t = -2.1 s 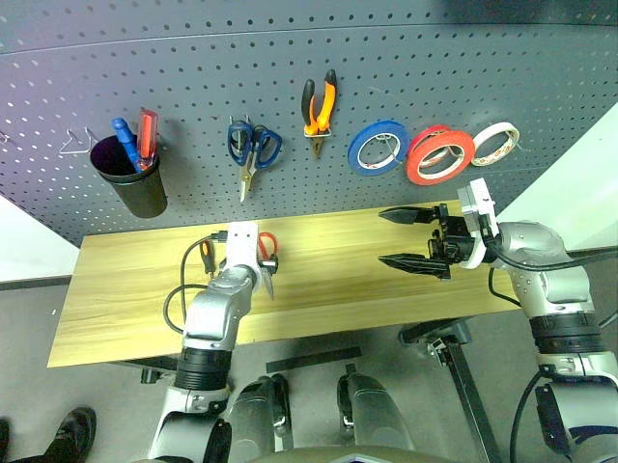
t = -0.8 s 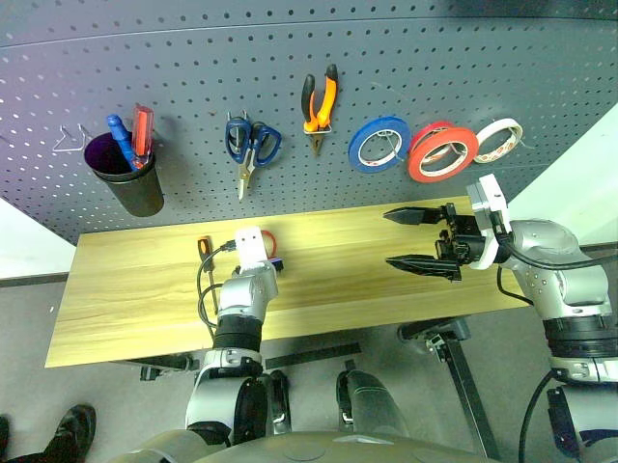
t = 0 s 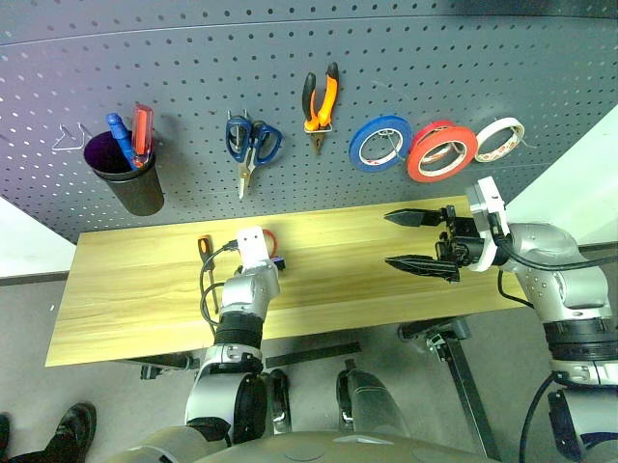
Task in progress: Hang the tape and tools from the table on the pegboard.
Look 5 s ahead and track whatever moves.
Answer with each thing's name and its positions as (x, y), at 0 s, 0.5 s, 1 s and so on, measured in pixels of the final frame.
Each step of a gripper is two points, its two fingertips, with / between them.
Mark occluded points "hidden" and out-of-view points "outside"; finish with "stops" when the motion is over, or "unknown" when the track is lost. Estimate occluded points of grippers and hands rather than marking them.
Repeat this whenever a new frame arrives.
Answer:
red-handled scissors: (265, 258) (265, 258) (265, 255) (269, 245) (267, 235) (267, 222) (276, 203) (289, 190) (271, 171) (246, 169) (247, 173)
left gripper: (242, 270)/(277, 265) (260, 269)/(267, 268) (261, 266)/(268, 265) (263, 257)/(272, 257) (260, 246)/(270, 247) (258, 233)/(269, 236) (263, 216)/(277, 220) (271, 204)/(288, 210) (253, 189)/(274, 195) (232, 188)/(253, 193) (234, 191)/(254, 196)
right gripper: (383, 217)/(384, 259) (384, 217)/(384, 259) (384, 216)/(383, 258) (385, 213)/(385, 255) (385, 209)/(386, 251) (387, 205)/(390, 247) (396, 204)/(402, 243) (408, 203)/(411, 238) (416, 206)/(416, 238) (418, 204)/(417, 235) (420, 202)/(419, 232)

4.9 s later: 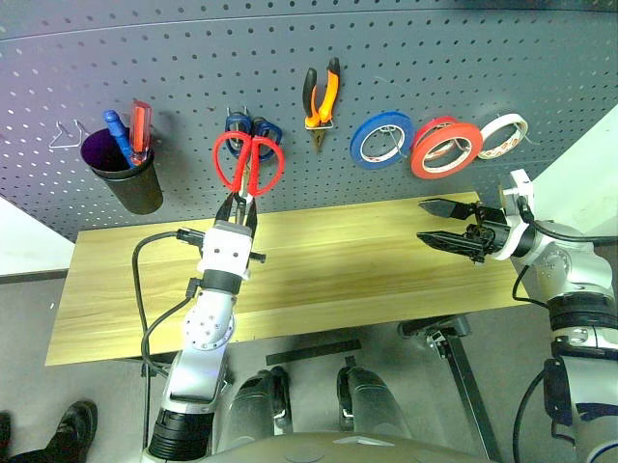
red-handled scissors: (247, 174) (248, 172) (249, 163) (254, 167) (246, 164) stops
left gripper: (234, 192)/(254, 197) (236, 189)/(255, 194) (238, 180)/(257, 185) (242, 181)/(267, 187) (228, 185)/(273, 194) (226, 207)/(270, 217) (208, 223)/(252, 231) (191, 239)/(233, 244) (176, 245)/(218, 247) (168, 243)/(210, 242) (171, 256)/(209, 251)
right gripper: (418, 204)/(416, 234) (427, 194)/(429, 224) (432, 197)/(433, 226) (431, 195)/(432, 225) (431, 194)/(432, 223) (430, 196)/(431, 226) (420, 203)/(428, 238) (411, 210)/(425, 250) stops

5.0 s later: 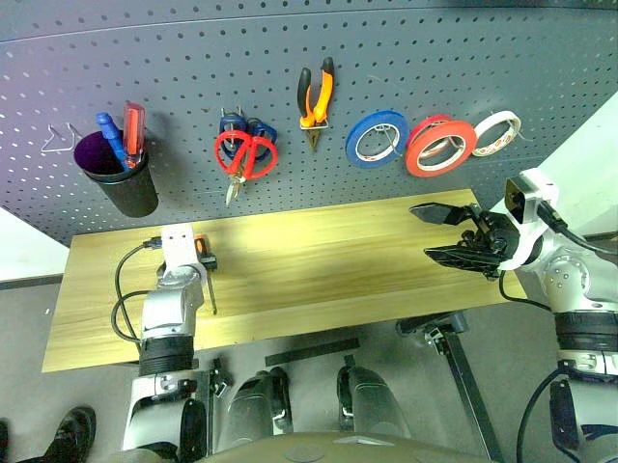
black and orange screwdriver: (207, 267) (207, 267) (207, 267) (203, 269) (203, 269) (208, 266) (205, 237) (184, 188) (165, 108) (142, 52) (88, 24)
left gripper: (171, 256)/(209, 251) (171, 263)/(209, 259) (182, 267)/(210, 264) (199, 271)/(207, 271) (198, 270)/(207, 271) (203, 263)/(213, 266) (201, 228)/(215, 232) (178, 180)/(195, 184) (155, 105)/(176, 111) (129, 44)/(153, 51) (70, 6)/(98, 11)
right gripper: (408, 209)/(423, 250) (408, 209)/(423, 250) (408, 209)/(422, 249) (408, 208)/(422, 248) (408, 207)/(422, 247) (411, 205)/(423, 243) (411, 202)/(423, 240) (411, 200)/(422, 238) (410, 198)/(420, 236) (410, 197)/(422, 235) (413, 192)/(429, 230)

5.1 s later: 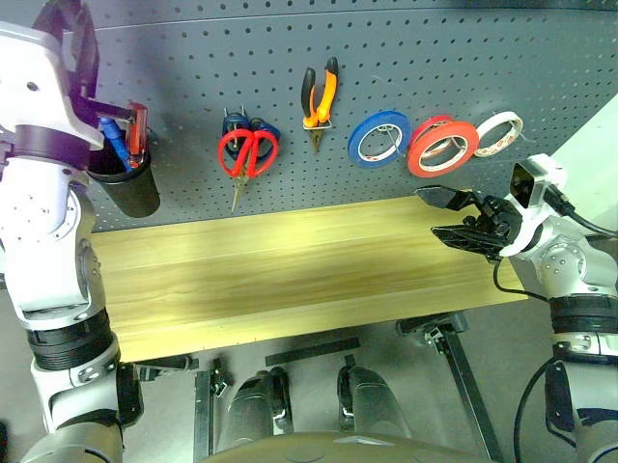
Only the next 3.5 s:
black and orange screwdriver: (75, 19) (85, 73) (110, 135) (99, 164) (115, 163) (134, 162) hidden (136, 162)
left gripper: (57, 0)/(85, 4) (69, 76)/(95, 80) (99, 133)/(120, 138) (71, 146)/(106, 149) (28, 116)/(106, 121) (34, 64)/(124, 77) (143, 49)/(219, 79) (274, 204)/(303, 234)
right gripper: (414, 191)/(431, 229) (414, 190)/(435, 230) (414, 190)/(435, 230) (414, 191)/(434, 231) (413, 192)/(432, 232) (411, 194)/(430, 233) (410, 193)/(429, 231) (402, 194)/(420, 233)

